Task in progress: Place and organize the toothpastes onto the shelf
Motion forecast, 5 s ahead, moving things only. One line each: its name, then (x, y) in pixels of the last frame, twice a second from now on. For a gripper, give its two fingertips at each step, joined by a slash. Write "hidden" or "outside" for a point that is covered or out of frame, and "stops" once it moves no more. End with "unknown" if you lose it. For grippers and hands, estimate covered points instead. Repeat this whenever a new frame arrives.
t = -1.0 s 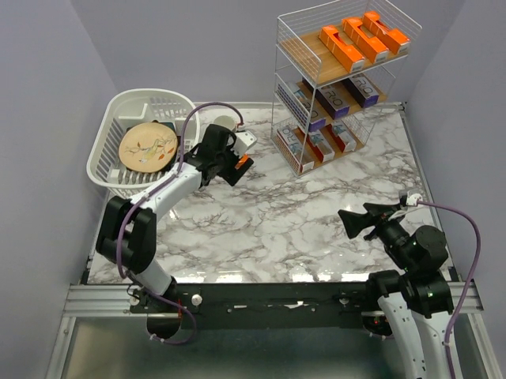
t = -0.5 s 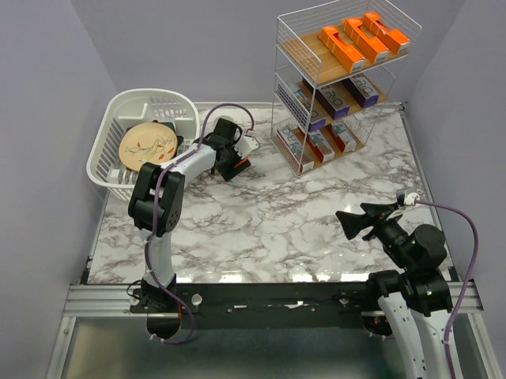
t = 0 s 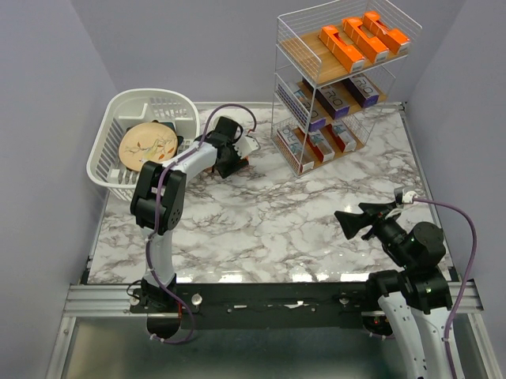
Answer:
orange toothpaste box: (228, 166) (229, 169) (232, 184) (241, 216) (245, 235) (243, 238) (245, 237) (251, 236) (251, 236) (252, 235) (266, 211)
robot's left gripper: (219, 160)/(227, 174) (225, 170)/(229, 178) (231, 184)/(232, 185) (242, 218)/(242, 219) (246, 233)/(247, 234) (247, 239)/(248, 240) (243, 241)/(243, 243) (241, 244)/(241, 246) (241, 244)/(242, 246) (241, 235)/(243, 251) (220, 186)/(239, 214)
robot's right gripper: (337, 211)/(359, 203) (336, 210)/(358, 203) (335, 211)/(356, 203) (333, 212)/(354, 203) (317, 225)/(331, 221) (303, 242)/(312, 225) (281, 249)/(287, 222) (270, 244)/(273, 217) (262, 243)/(263, 226) (263, 240)/(263, 229) (276, 220)/(280, 210)

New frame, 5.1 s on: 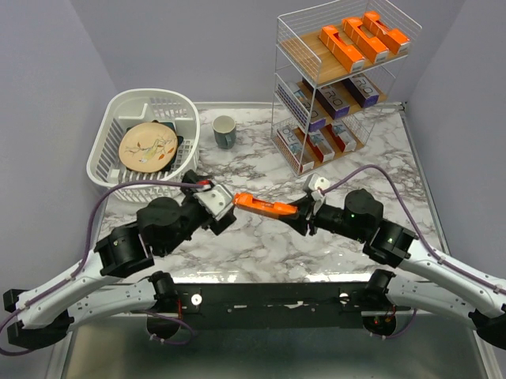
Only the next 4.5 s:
orange toothpaste box: (268, 208) (316, 130) (355, 44) (332, 40) (321, 52) (318, 57) stops
robot's left gripper: (212, 178)/(235, 204) (173, 169)/(206, 177) (173, 165)/(205, 171) (172, 163)/(204, 169) (172, 162)/(204, 168) (174, 162)/(205, 168) (174, 161)/(205, 168) (154, 163)/(187, 165) (124, 184)/(156, 176) (121, 189)/(152, 180)
robot's right gripper: (280, 215)/(285, 205) (322, 149)/(333, 142) (356, 70)/(371, 65) (334, 55)/(347, 52) (319, 61)/(331, 58) (314, 68)/(333, 63) (325, 71)/(350, 64) (384, 132)/(423, 126) (401, 189)/(436, 194) (390, 190)/(422, 196)

